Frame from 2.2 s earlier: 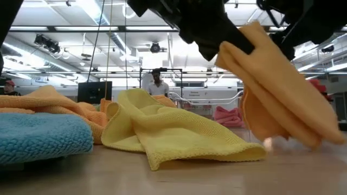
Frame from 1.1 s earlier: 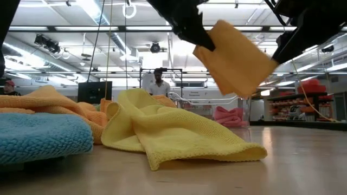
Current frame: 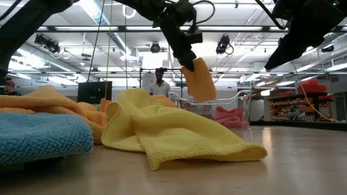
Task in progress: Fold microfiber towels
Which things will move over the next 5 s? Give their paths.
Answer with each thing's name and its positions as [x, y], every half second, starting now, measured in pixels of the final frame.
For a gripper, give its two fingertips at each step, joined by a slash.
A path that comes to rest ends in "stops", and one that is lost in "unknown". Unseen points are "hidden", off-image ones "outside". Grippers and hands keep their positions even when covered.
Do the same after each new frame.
folded orange towel: [199, 80] [193, 100] [196, 106] [194, 108] [194, 111] [193, 114] stops
clear plastic bin: [209, 110] [209, 110] [209, 110] [204, 110] stops
robot's left gripper: [193, 69]/[193, 70] [186, 92]/[186, 93] [192, 103]/[192, 104] [191, 101]/[190, 104] [201, 89]/[202, 90] [206, 100]/[207, 101] [197, 110]/[197, 110] [187, 114]/[187, 114] [206, 87]/[206, 87] [206, 86]/[206, 86] [189, 69]/[189, 69]
robot's right gripper: [270, 63]/[266, 68] [276, 58]/[269, 65] [276, 53]/[269, 61] [275, 52]/[269, 61] [274, 53]/[268, 61] [273, 54]/[268, 61] [273, 54]/[267, 60] [272, 55]/[266, 59] [265, 63]/[262, 64] [270, 69]/[265, 67] [254, 60]/[251, 60]

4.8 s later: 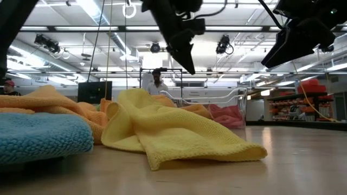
yellow towel: [172, 132] [172, 132] [172, 132] [172, 132] [172, 132] [172, 132] [172, 132] [172, 132] [172, 132] [173, 131] [181, 130]
robot's left gripper: [195, 72]/[195, 72] [181, 62]/[181, 62] [161, 54]/[161, 53] [137, 51]/[137, 50] [131, 54]/[131, 53] [132, 52]/[132, 50] [132, 52]/[132, 51] [132, 52]/[132, 52] [135, 46]/[135, 45] stops
robot's right gripper: [266, 67]/[262, 64] [241, 64]/[240, 66] [212, 73]/[215, 74] [195, 81]/[197, 81] [197, 103]/[197, 104] [197, 124]/[198, 124] [188, 115]/[189, 116] [176, 66]/[175, 70] [153, 72]/[150, 79] [144, 99]/[144, 101] [162, 68]/[162, 68]

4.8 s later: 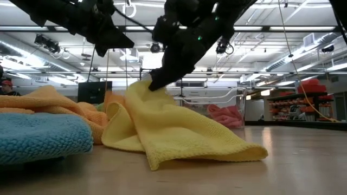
yellow towel: [173, 129] [198, 131] [235, 136] [256, 135] [262, 134] [260, 136] [260, 136] [260, 136] [260, 136] [263, 135] [276, 127]
crumpled orange towel: [140, 113] [151, 112] [166, 113] [178, 114] [190, 115] [193, 115] stops
robot's left gripper: [135, 46]/[135, 45] [135, 46]/[135, 45] [135, 46]/[135, 45] [143, 17]/[143, 15] outside [150, 5]/[150, 4] [159, 19]/[159, 18] [159, 13]/[159, 12] [159, 12]/[159, 11] [159, 13]/[159, 11] outside
robot's right gripper: [150, 89]/[150, 89] [215, 44]/[215, 45] [308, 102]/[307, 102] [311, 110]/[296, 110] [326, 88]/[314, 90] [274, 87]/[263, 90] [258, 56]/[245, 72] [280, 92]/[259, 100] [318, 141]/[284, 132] [315, 136]/[310, 135] [339, 87]/[337, 87]

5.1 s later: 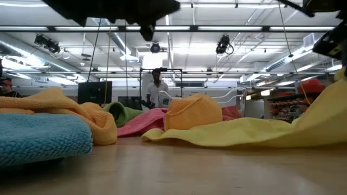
yellow towel: [279, 125] [281, 126] [263, 118] [267, 128] [267, 134] [267, 135] [267, 135] [271, 75] [265, 72] [258, 68] [248, 59]
crumpled orange towel: [193, 115] [193, 115] [156, 119] [158, 118] [162, 117] [162, 117] [162, 117] [157, 118] [158, 119] stops
crumpled pink towel: [147, 122] [147, 122] [131, 123] stops
robot's left gripper: [181, 7]/[181, 6] [230, 79]/[231, 76] [166, 127]/[166, 128] [154, 101]/[153, 101] [185, 88]/[179, 87] [204, 137]/[191, 147] [194, 152]/[188, 157] outside outside outside outside
robot's right gripper: outside outside outside outside outside outside outside outside outside [323, 16]/[323, 17] outside

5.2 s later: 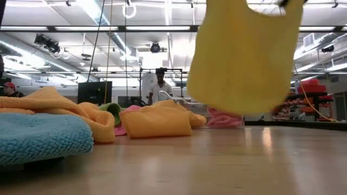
yellow towel: [244, 55] [265, 70] [286, 84] [274, 113] [267, 126] [268, 126] [268, 128] [267, 129] [266, 131] [266, 132] [252, 136]
robot's left gripper: outside [263, 13]/[262, 9] outside [218, 80]/[218, 77] [188, 107]/[188, 107] [175, 121]/[175, 122] [184, 97]/[178, 93] [193, 119]/[191, 122] [181, 148]/[177, 153] [177, 152]/[173, 157] [171, 127]/[166, 129]
robot's right gripper: [282, 6]/[282, 6] outside outside outside [325, 95]/[324, 95] [317, 97]/[317, 97] [316, 96]/[316, 96] [316, 96]/[316, 96] [314, 111]/[314, 111] [346, 105]/[345, 102] [286, 81]/[284, 81]

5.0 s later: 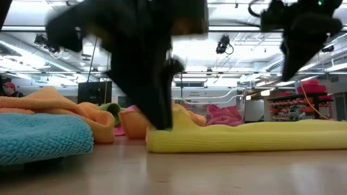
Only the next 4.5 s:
yellow towel: [252, 136] [252, 136] [252, 136] [259, 148] [256, 151] [251, 144] [248, 138] stops
robot's left gripper: [171, 127]/[166, 129] [162, 107]/[147, 116] [173, 126]/[150, 142] [190, 148]/[170, 161] [238, 103]/[224, 111] [233, 70]/[230, 76] [212, 81]/[208, 85] [199, 113]/[185, 125] [193, 120]/[180, 129] [192, 107]/[181, 114]
robot's right gripper: [286, 81]/[284, 81] [275, 49]/[270, 54] [283, 33]/[278, 41] [289, 25]/[284, 35] [345, 108]/[335, 113] [318, 141]/[316, 138] [273, 117]/[270, 113] [268, 93]/[263, 94] [270, 94]/[260, 98] [324, 162]/[296, 154]

